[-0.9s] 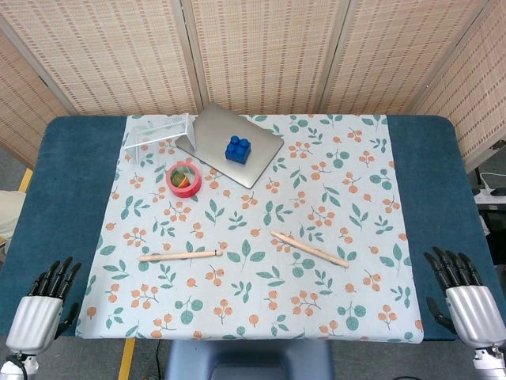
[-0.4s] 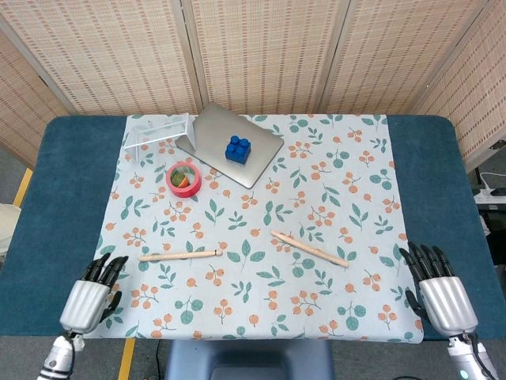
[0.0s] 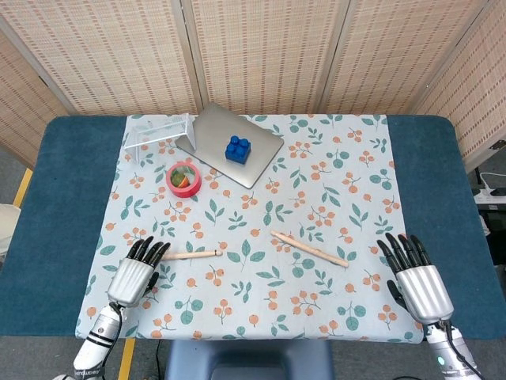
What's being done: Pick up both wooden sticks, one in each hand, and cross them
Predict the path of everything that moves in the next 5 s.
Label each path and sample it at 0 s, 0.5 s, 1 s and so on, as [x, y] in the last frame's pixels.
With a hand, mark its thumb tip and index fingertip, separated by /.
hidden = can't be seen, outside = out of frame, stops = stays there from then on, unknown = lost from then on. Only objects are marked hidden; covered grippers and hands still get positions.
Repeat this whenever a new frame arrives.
wooden stick with black mark: [180, 256] [180, 256] [180, 256] [174, 253] [166, 252] [156, 252] [151, 252] [149, 251] [143, 244] [152, 239] [182, 244]
plain wooden stick: [310, 249] [310, 249] [310, 249] [310, 249] [310, 249] [310, 249] [311, 251] [310, 256] [302, 259] [272, 265] [250, 264]
left robot hand: [157, 273]/[169, 243] [171, 268]/[179, 248] [169, 266]/[176, 249] [162, 263]/[169, 246] [153, 262]/[161, 244] [143, 264]/[150, 245] [139, 263]/[146, 245] [137, 262]/[144, 245] [132, 253]/[136, 238] [143, 246]/[146, 233] [172, 251]/[175, 237]
right robot hand: [389, 281]/[378, 241] [385, 280]/[372, 241] [387, 281]/[374, 241] [379, 280]/[365, 240] [356, 272]/[344, 239] [326, 262]/[319, 241] [323, 262]/[319, 244] [321, 263]/[318, 246] [316, 265]/[313, 248] [291, 271]/[287, 254] [269, 270]/[265, 253]

